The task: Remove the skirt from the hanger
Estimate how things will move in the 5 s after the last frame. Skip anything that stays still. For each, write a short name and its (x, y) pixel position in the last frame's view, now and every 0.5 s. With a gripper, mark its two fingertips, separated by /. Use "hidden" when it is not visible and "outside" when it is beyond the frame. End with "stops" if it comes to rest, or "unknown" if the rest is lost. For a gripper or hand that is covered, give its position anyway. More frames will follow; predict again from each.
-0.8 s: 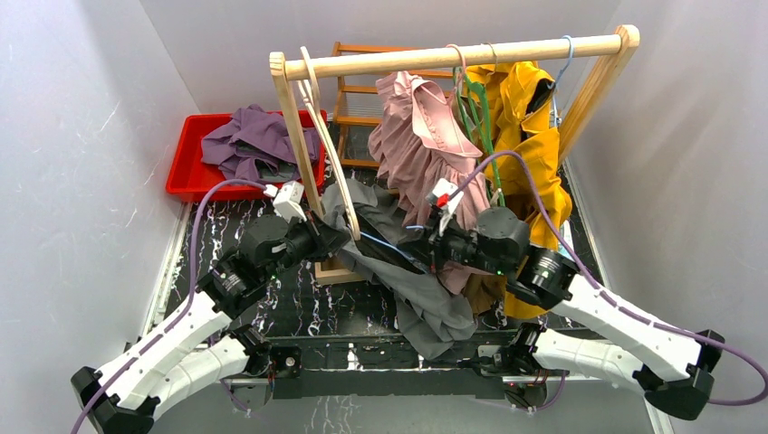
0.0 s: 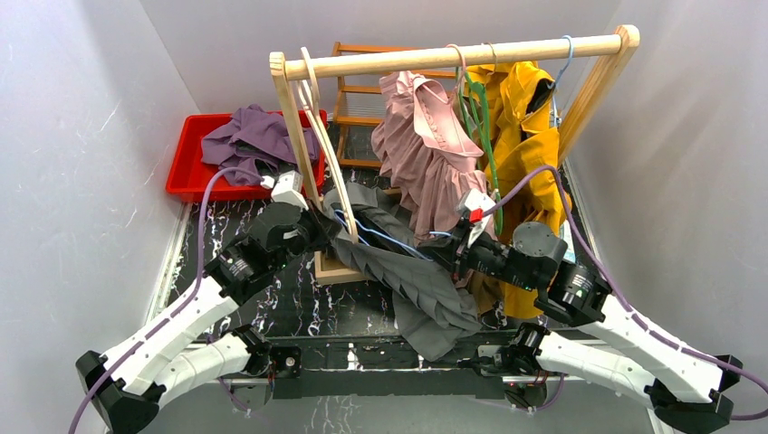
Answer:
grey skirt: (402, 272) (404, 273) (403, 275) (383, 275) (356, 273) (347, 270) (315, 258) (265, 194) (240, 124) (236, 99) (237, 96)
blue wire hanger: (392, 243) (389, 223) (388, 195) (385, 171) (385, 156) (388, 148) stops
robot's left gripper: (337, 223)/(338, 223) (358, 229)/(359, 229) (366, 251)/(367, 252) (327, 254)/(328, 254) (274, 254)/(276, 254) (273, 221)/(275, 220) (222, 191)/(223, 190) (177, 69)/(179, 67) outside outside outside
robot's right gripper: (417, 245)/(417, 245) (407, 219)/(407, 219) (406, 165)/(406, 165) (392, 147)/(392, 147) (395, 139)/(395, 139) (405, 142)/(405, 142) (406, 141)/(406, 141) (408, 138)/(408, 138) (412, 137)/(412, 137) (403, 139)/(403, 139) (402, 139)/(402, 139)

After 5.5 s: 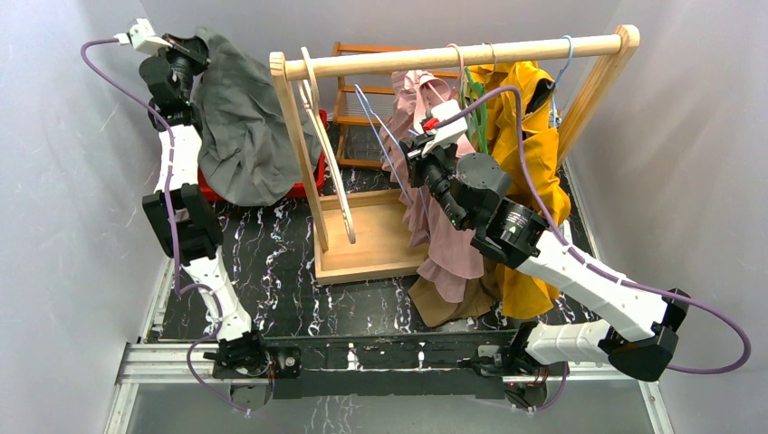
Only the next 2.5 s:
grey skirt: (250, 126) (251, 141) (257, 147) stops
robot's left gripper: (201, 35)/(202, 35) (212, 97)/(213, 96) (239, 158)/(240, 157) (235, 160)/(237, 159) (207, 140)/(234, 125) (225, 118)/(254, 108)

